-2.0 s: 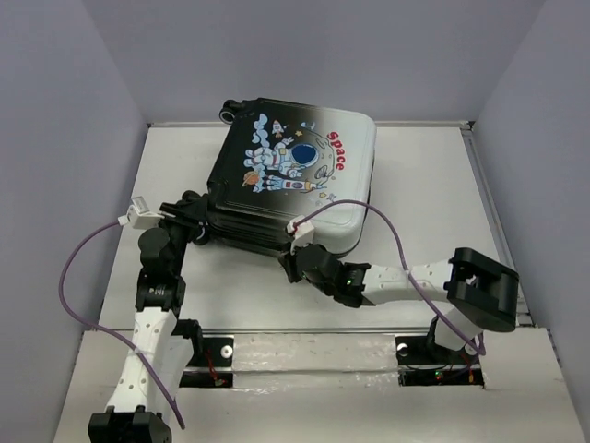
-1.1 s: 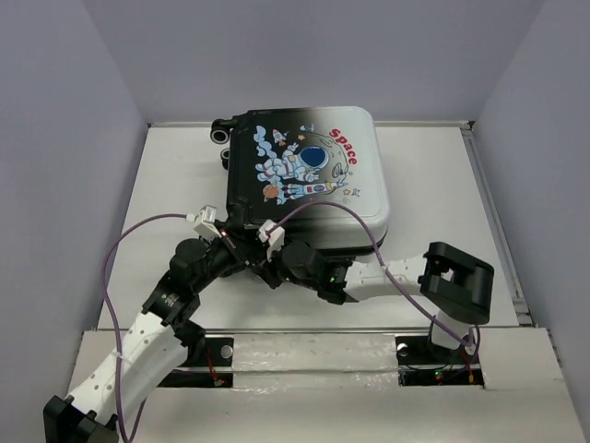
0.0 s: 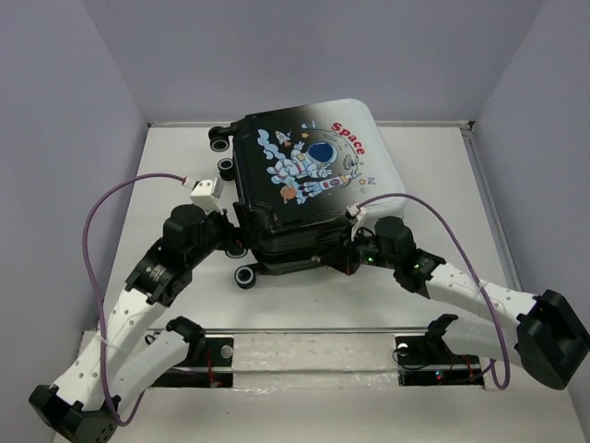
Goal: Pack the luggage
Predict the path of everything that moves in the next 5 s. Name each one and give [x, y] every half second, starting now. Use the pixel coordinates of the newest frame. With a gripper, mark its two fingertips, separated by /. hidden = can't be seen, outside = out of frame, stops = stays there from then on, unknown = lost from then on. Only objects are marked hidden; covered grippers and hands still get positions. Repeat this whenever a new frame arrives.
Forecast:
black and white astronaut suitcase: [312, 187] [324, 180] [346, 174] [346, 174] [346, 174] [346, 174] [343, 176] [325, 179] [292, 171] stops
robot's left gripper: [235, 225]/[264, 226] [262, 215]/[288, 215] [265, 162]/[292, 160] [223, 152]/[243, 139] [240, 131]/[257, 120] [247, 140]/[260, 128] [251, 136]/[260, 127] [218, 178]/[228, 167] [224, 180]/[224, 180] [276, 201]/[297, 204] [310, 242]/[337, 256]
robot's right gripper: [320, 261]/[320, 261] [257, 289]/[257, 289] [278, 297]/[289, 279] [333, 257]/[335, 256] [336, 260]/[345, 256] [341, 253]/[351, 249] [373, 225]/[386, 226] [378, 207]/[390, 209] [358, 184]/[376, 181] [360, 236]/[368, 234] [357, 237]/[371, 234]

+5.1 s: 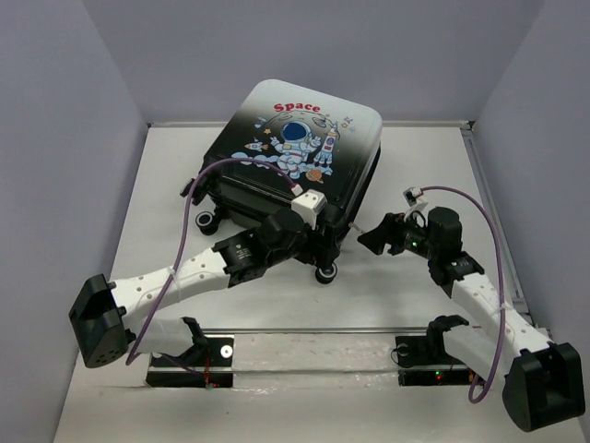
robot's left gripper: [311, 238]/[338, 252] [320, 236]/[334, 242] [320, 232]/[335, 237] [319, 232]/[335, 236] [316, 230]/[332, 233] [315, 229]/[331, 233] [315, 229]/[330, 233] [314, 228]/[330, 232] [320, 226]/[335, 229] [321, 225]/[338, 227] [267, 179]/[298, 181]
robot's right gripper: [357, 238]/[371, 234] [352, 238]/[364, 235] [346, 233]/[357, 227] [343, 229]/[346, 225] [337, 237]/[341, 228] [337, 239]/[338, 237] [337, 238]/[338, 234] [337, 232]/[337, 232] [332, 239]/[332, 239] [307, 248]/[307, 248] [316, 258]/[316, 258]

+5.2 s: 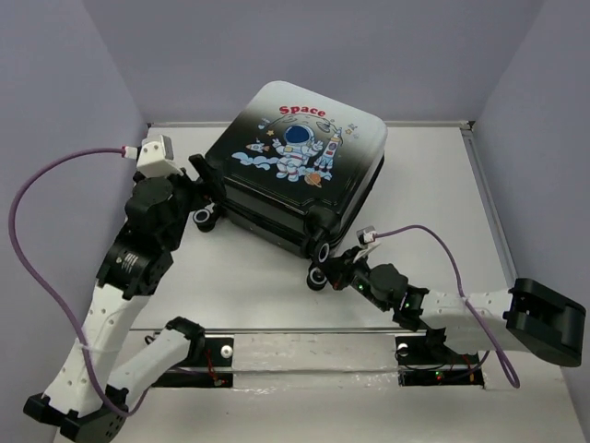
black and white astronaut suitcase: [294, 174] [294, 175] [294, 176] [295, 176] [318, 170] [329, 166] [329, 166] [329, 166] [329, 166] [326, 172] [312, 173]
robot's left gripper: [186, 179]/[221, 171] [181, 199]/[214, 194] [178, 193]/[210, 190] [186, 192]/[212, 190] [230, 207]/[255, 206] [282, 218]/[282, 218] [223, 199]/[256, 196] [230, 196]/[259, 199] [240, 197]/[258, 200] [250, 218]/[268, 222] [251, 239]/[269, 238]
robot's right gripper: [314, 264]/[314, 264] [313, 267]/[313, 267] [309, 269]/[309, 269] [310, 268]/[310, 268] [325, 260]/[325, 260] [321, 258]/[331, 253] [301, 250]/[321, 232] [329, 215]/[358, 201] [372, 183]/[403, 182] [381, 159]/[402, 164] [348, 130]/[364, 134]

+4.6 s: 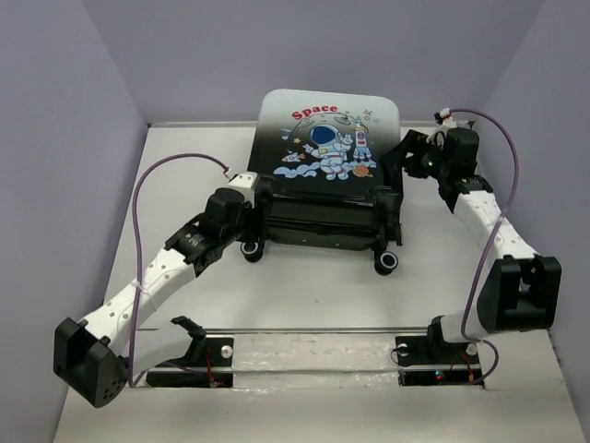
black and white astronaut suitcase: [325, 174] [308, 172] [303, 172] [306, 171] [303, 169] [299, 167] [304, 168] [308, 167] stops
robot's left gripper: [250, 223]/[268, 226] [254, 239]/[271, 238] [259, 236]/[275, 234] [262, 233]/[278, 229] [262, 229]/[278, 226] [262, 229]/[278, 225] [266, 230]/[282, 225] [282, 234]/[296, 229] [277, 230]/[291, 224] [278, 231]/[295, 224] [272, 228]/[288, 219]
robot's right gripper: [378, 156]/[395, 160] [348, 125]/[364, 127] [382, 193]/[382, 193] [372, 225]/[378, 224] [364, 217]/[374, 215] [368, 208]/[369, 208] [335, 222]/[336, 222] [250, 252]/[250, 251] [238, 278]/[249, 266] [271, 265]/[293, 250] [257, 238]/[280, 221]

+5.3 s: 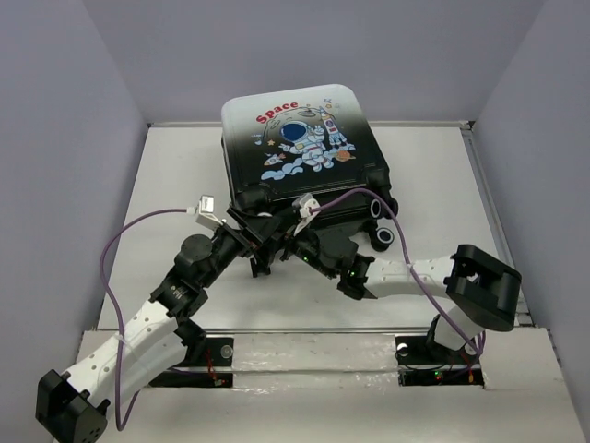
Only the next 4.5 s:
black and white astronaut suitcase: [306, 171] [305, 169] [316, 169] [321, 167] [321, 167] [321, 166] [322, 168] [324, 173] [321, 177] [308, 186]
robot's left gripper: [268, 228]/[280, 217] [265, 224]/[276, 211] [251, 238]/[266, 232] [269, 259]/[282, 257] [275, 240]/[291, 239] [281, 239]/[283, 239] [281, 238]/[283, 238] [236, 220]/[236, 220] [209, 205]/[230, 193] [195, 190]/[221, 183]
robot's right gripper: [248, 236]/[270, 217] [248, 221]/[262, 212] [284, 228]/[299, 219] [286, 228]/[301, 220] [285, 229]/[300, 221] [282, 229]/[297, 221] [288, 229]/[303, 221] [316, 243]/[330, 235] [309, 249]/[322, 239] [252, 265]/[269, 247]

